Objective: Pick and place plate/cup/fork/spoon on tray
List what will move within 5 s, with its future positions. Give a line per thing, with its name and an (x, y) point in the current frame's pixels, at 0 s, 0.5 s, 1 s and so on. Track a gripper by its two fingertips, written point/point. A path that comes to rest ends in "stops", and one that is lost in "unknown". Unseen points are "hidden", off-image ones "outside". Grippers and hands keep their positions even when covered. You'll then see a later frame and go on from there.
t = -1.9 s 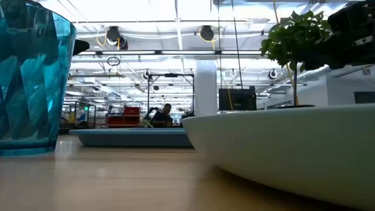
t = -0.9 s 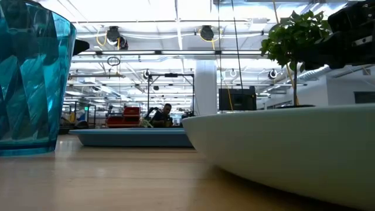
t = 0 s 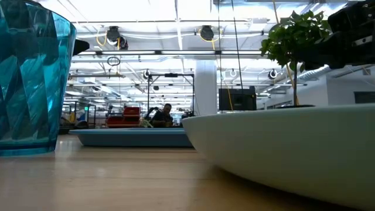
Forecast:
robot's left gripper: (89, 45)/(88, 45) (89, 45)/(88, 45) (89, 45)/(88, 45) (88, 46)/(87, 45) (81, 19)/(80, 19) outside outside outside outside outside outside

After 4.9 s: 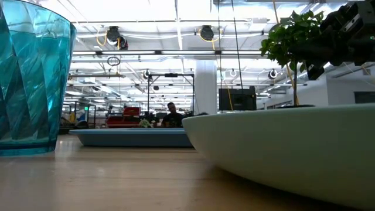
teal translucent faceted cup: (32, 78) (32, 78) (32, 78) (37, 72) (73, 43) (122, 45) (135, 63) (138, 83) (142, 104) (142, 108) (142, 108)
robot's left gripper: outside (8, 14)/outside (9, 42)/outside outside outside (110, 20)/(109, 20) (136, 46)/(136, 46) (133, 74)/(132, 74) (134, 86)/(133, 86) (136, 86)/(133, 87) (142, 72)/(140, 73)

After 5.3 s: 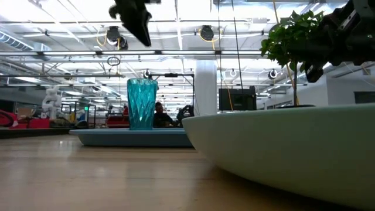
pale green plate: (308, 154) (308, 154) (308, 154) (308, 154) (308, 154) (309, 155) (304, 130) (290, 66) (262, 40) (218, 58) (203, 79)
robot's left gripper: (149, 44)/(148, 44) (155, 12)/(153, 11) (157, 15)/(156, 14) (163, 9)/(162, 8) outside outside outside outside outside outside (104, 13)/(101, 12)
robot's right gripper: (287, 45)/(287, 45) (289, 27)/(289, 27) outside outside outside outside outside outside outside (257, 31)/(257, 31) (217, 64)/(217, 64)

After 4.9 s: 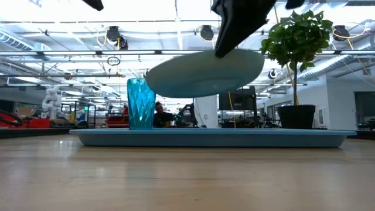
pale green plate: (205, 73) (195, 103) (193, 115) (190, 119) (189, 131) stops
robot's left gripper: (103, 11)/(99, 9) (107, 9)/(104, 8) (108, 9)/(105, 8) (119, 1)/outside (118, 1)/outside (66, 6)/(57, 1) outside outside outside outside outside
robot's right gripper: (220, 57)/(220, 57) (202, 88)/(202, 88) (200, 103)/(200, 103) (196, 105)/(196, 104) (198, 104)/(197, 103) (225, 21)/(222, 23) outside outside outside stops

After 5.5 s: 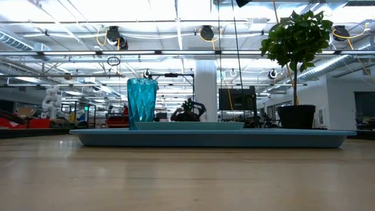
iridescent metal fork: hidden hidden hidden (67, 37) (141, 12) (174, 10) (189, 12) (193, 14) (196, 19) (207, 36) (210, 45)
robot's left gripper: outside outside outside (95, 26)/(93, 26) outside outside outside outside outside outside outside
robot's right gripper: outside outside outside (212, 9)/(210, 12) (207, 17)/(208, 19) outside outside/(197, 4) (195, 2)/(195, 2) (197, 13)/(197, 13) (205, 42)/(205, 42) (210, 56)/(210, 56)

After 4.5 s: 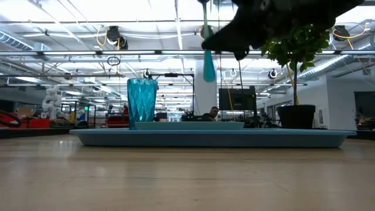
iridescent metal fork: (207, 36) (210, 45) (210, 45) (203, 43) (199, 47) (213, 49) (216, 49) (218, 50) (220, 50) (221, 49) (231, 62)
robot's left gripper: outside outside (204, 3)/outside (193, 3)/(194, 2) (192, 15)/(193, 15) (203, 14)/(203, 14) (202, 15)/(202, 15) (200, 20)/(200, 20) (200, 27)/(201, 27) (191, 21)/(199, 19) outside
robot's right gripper: (205, 42)/(205, 42) (210, 56)/(210, 56) (210, 57)/(210, 57) (204, 46)/(204, 48) (213, 20)/(218, 22) (206, 42)/(211, 41) (210, 44)/(211, 44) (211, 45)/(216, 44) (215, 46)/(215, 46) (215, 45)/(215, 45) (220, 50)/(220, 50)

